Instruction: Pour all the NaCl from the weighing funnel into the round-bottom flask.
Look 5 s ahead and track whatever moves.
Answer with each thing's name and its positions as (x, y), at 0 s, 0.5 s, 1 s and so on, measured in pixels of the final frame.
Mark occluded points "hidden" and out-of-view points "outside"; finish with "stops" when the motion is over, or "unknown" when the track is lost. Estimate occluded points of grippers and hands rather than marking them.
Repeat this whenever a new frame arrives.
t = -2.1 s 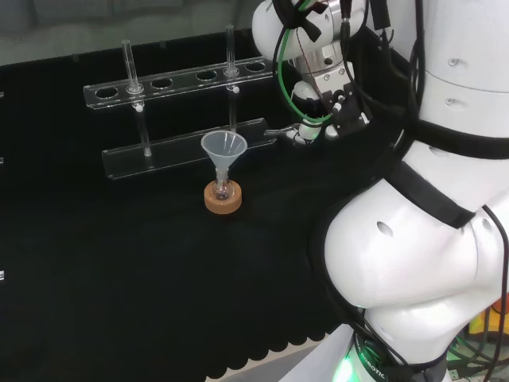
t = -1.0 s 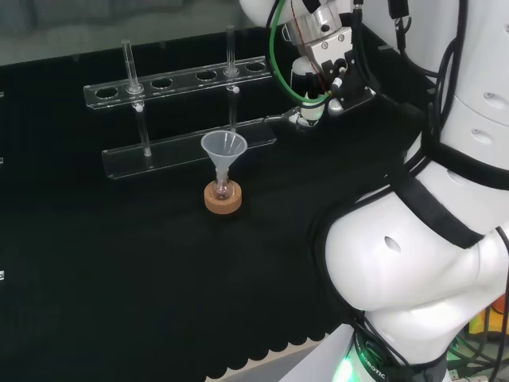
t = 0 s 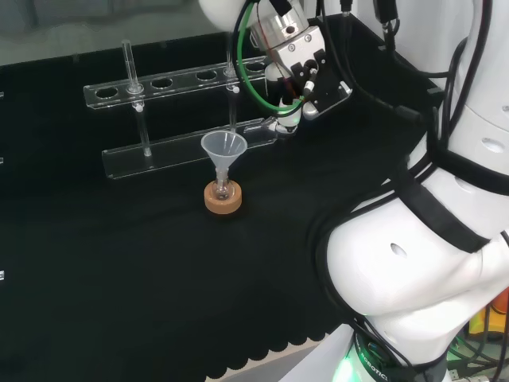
glass weighing funnel: (274, 126) (268, 128) (262, 130) (265, 130) (263, 128) (262, 127) stops
white NaCl powder: (274, 127) (270, 128) (265, 130) (267, 130) (264, 129) (262, 129) (261, 130) (260, 130) (258, 130) (253, 132) (241, 151)
robot's hand: (287, 124) (277, 128) (277, 126) (279, 125) (276, 123) (273, 124) (274, 122) (274, 121) (275, 120) (274, 119) (270, 118)

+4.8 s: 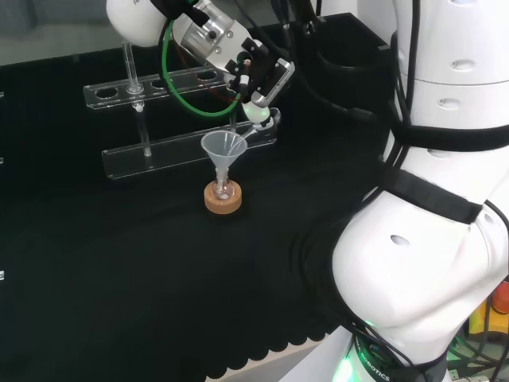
white NaCl powder: (248, 134) (230, 177) (222, 195) stops
robot's hand: (272, 118) (270, 117) (272, 118) (271, 117) (266, 118) (264, 118) (265, 118) (261, 115) stops

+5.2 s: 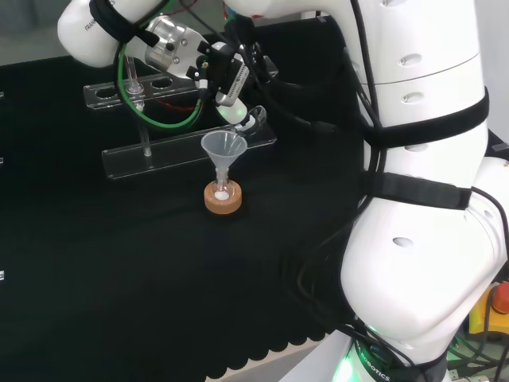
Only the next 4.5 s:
glass weighing funnel: (250, 123) (248, 123) (248, 123) (248, 122) (248, 121) (251, 121) (255, 122) (259, 123) (262, 123) (265, 123)
robot's hand: (258, 115) (256, 115) (256, 114) (256, 114) (256, 113) (258, 114) (265, 116) (269, 117) (274, 116) (276, 118)

